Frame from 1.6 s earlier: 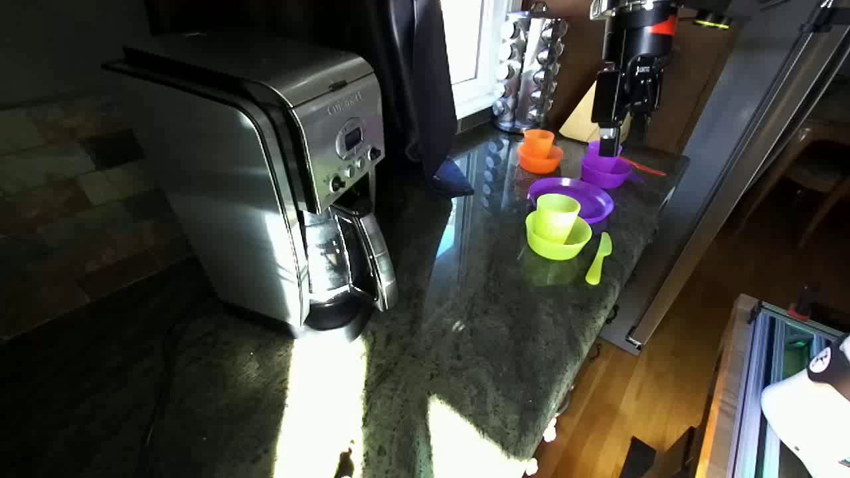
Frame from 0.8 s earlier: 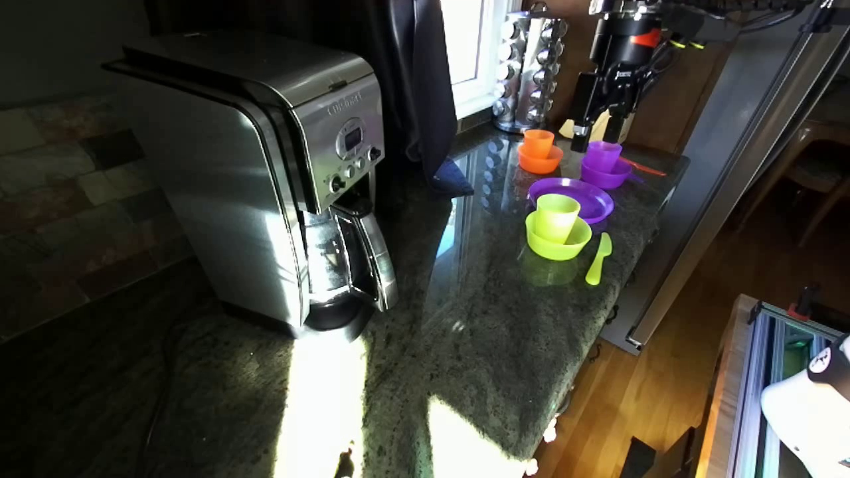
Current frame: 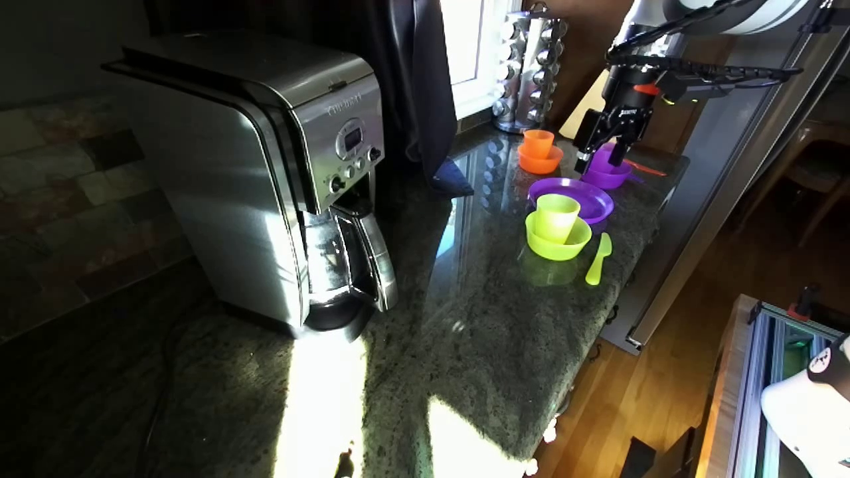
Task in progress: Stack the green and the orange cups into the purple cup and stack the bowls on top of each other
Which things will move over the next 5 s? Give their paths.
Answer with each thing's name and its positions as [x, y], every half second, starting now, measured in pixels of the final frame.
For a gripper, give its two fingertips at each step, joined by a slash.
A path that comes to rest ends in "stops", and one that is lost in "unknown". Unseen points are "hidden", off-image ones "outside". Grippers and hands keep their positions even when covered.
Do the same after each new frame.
green cup: [556, 219] [556, 219] [556, 219] [556, 219] [556, 219] [555, 217] [561, 195] [574, 156] [587, 118] [590, 88] [569, 91]
gripper: [612, 164]/[582, 172] [612, 165]/[582, 173] [612, 185]/[581, 193] [600, 196]/[569, 204] [583, 207]/[565, 212] [569, 211]/[568, 211] [573, 192]/[572, 192] [611, 119]/[610, 119] [611, 102]/[610, 101] [613, 78]/[611, 78] [583, 87]/[582, 87]

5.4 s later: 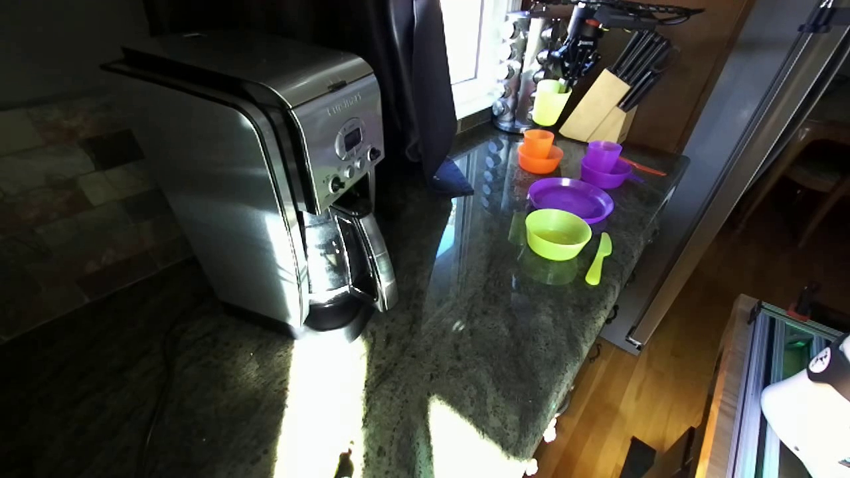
green cup: [550, 102] [553, 105] [556, 108] [548, 113] [544, 114] [539, 133] [538, 141] [538, 141] [538, 141] [539, 140] [555, 120]
orange cup: [538, 146] [538, 146] [538, 146] [538, 146] [538, 146] [538, 146] [538, 146] [538, 146] [538, 146] [538, 147] [554, 129]
gripper: [565, 95]/[564, 96] [562, 99]/[561, 99] [571, 100]/[570, 100] [562, 107]/[560, 107] [557, 108]/[556, 108] [557, 115]/[554, 115] [564, 119]/[547, 119] [568, 124]/[544, 126] [561, 135]/[548, 136] [552, 138]/[551, 139] [561, 117]/[560, 117]

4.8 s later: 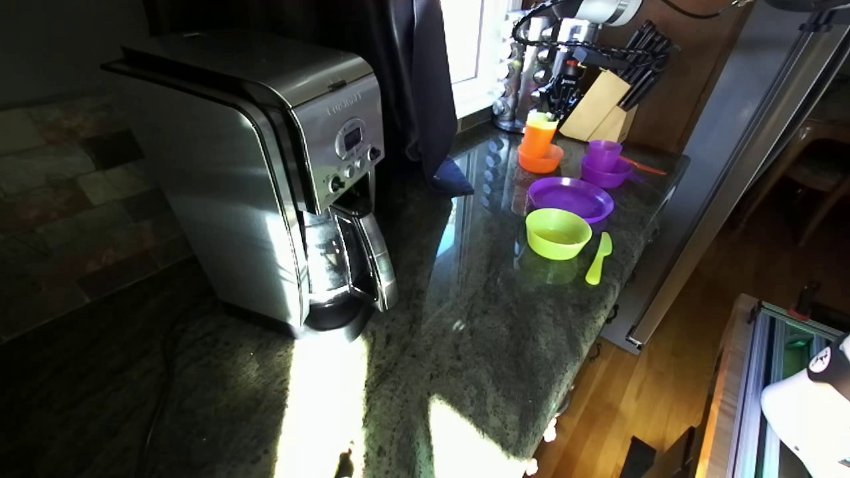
green cup: [539, 130] [579, 105] [620, 101] [629, 110] [622, 112] [614, 119] [604, 146] stops
orange cup: [538, 139] [578, 114] [619, 110] [628, 119] [619, 121] [612, 128] [603, 154] stops
gripper: [554, 129]/[552, 129] [589, 98]/[587, 98] [640, 93]/[638, 93] [645, 106]/[643, 106] [637, 107]/[635, 107] [630, 113]/[628, 113] [632, 119]/[621, 119] [638, 128]/[614, 129] [635, 137]/[609, 139] [623, 148]/[607, 149] [612, 152]/[610, 152]

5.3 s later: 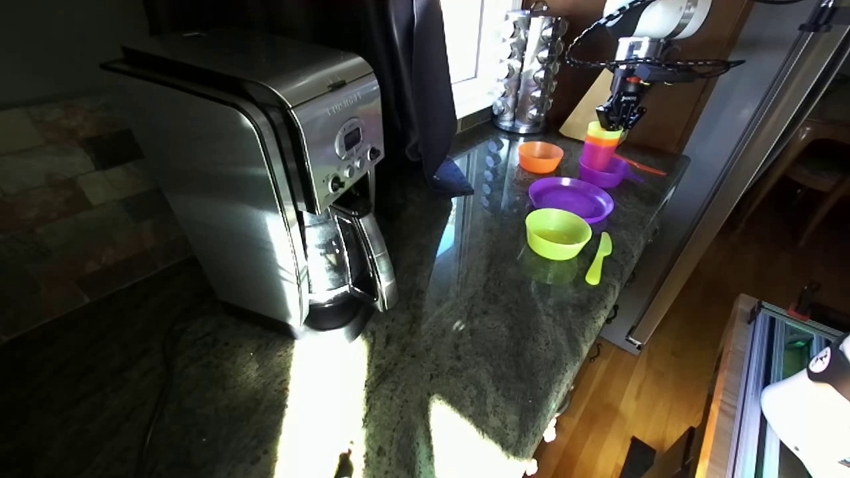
green cup: [600, 141] [604, 105] [559, 102] [514, 143] [493, 167] [490, 174] stops
orange cup: [599, 149] [600, 113] [555, 112] [512, 152] [493, 177] [490, 183] stops
purple cup: [596, 157] [597, 121] [552, 121] [511, 161] [491, 185] stops
gripper: [614, 147]/[611, 147] [616, 108]/[614, 108] [570, 108]/[568, 108] [523, 147]/[521, 148] [503, 172]/[500, 173] [509, 159]/[494, 164] [539, 114]/[511, 116] [593, 105]/[562, 103] [617, 133]/[584, 131] [612, 152]/[580, 152] [604, 162]/[572, 162]

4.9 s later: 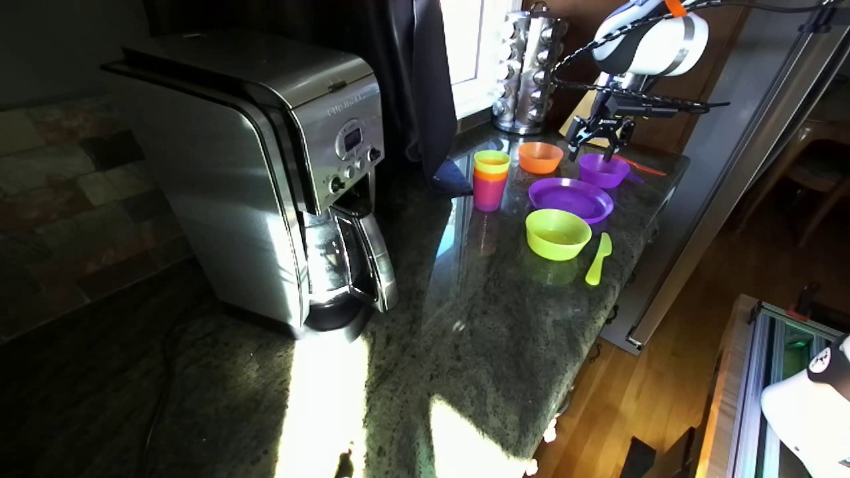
purple bowl: [603, 170] [603, 170] [602, 166] [603, 151] [583, 131] [554, 132] [545, 137] [539, 141] [539, 145] [539, 149] [539, 153]
gripper: [605, 160]/[573, 161] [592, 171]/[575, 172] [583, 169]/[581, 169] [585, 148]/[584, 148] [565, 127]/[564, 127] [540, 131]/[539, 131] [531, 136]/[530, 136] [525, 140]/[524, 140] [528, 145]/[526, 146] [542, 131]/[525, 136] [573, 122]/[545, 129]

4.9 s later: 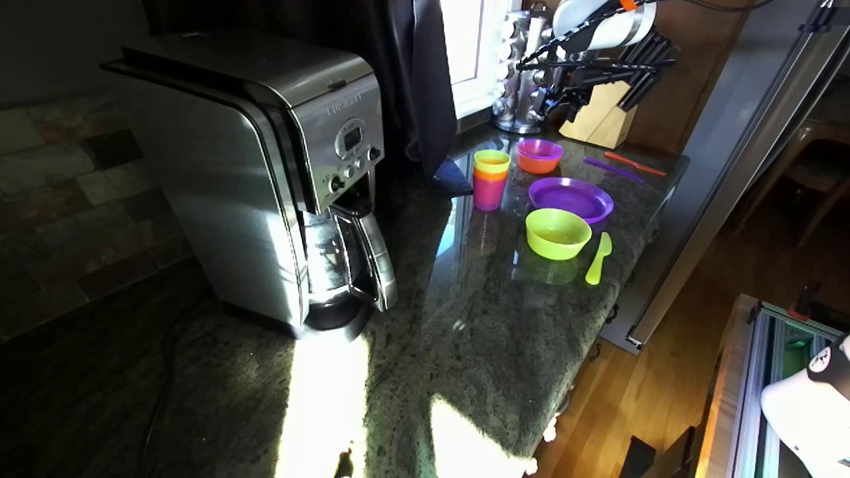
purple bowl: [539, 153] [539, 153] [539, 153] [539, 153] [539, 153] [542, 148] [551, 138] [565, 159] [575, 179] [569, 198] [566, 208]
orange bowl: [539, 158] [539, 158] [539, 158] [539, 158] [539, 158] [541, 155] [550, 145] [563, 166] [574, 187] [568, 207] [564, 218]
gripper: [569, 121]/[542, 128] [589, 134]/[560, 139] [584, 145]/[554, 148] [577, 154]/[550, 155] [565, 159]/[556, 159] [564, 148]/[562, 148] [571, 137]/[570, 137] [589, 149]/[588, 149] [587, 175]/[586, 175] [577, 190]/[576, 190] [574, 200]/[573, 201]

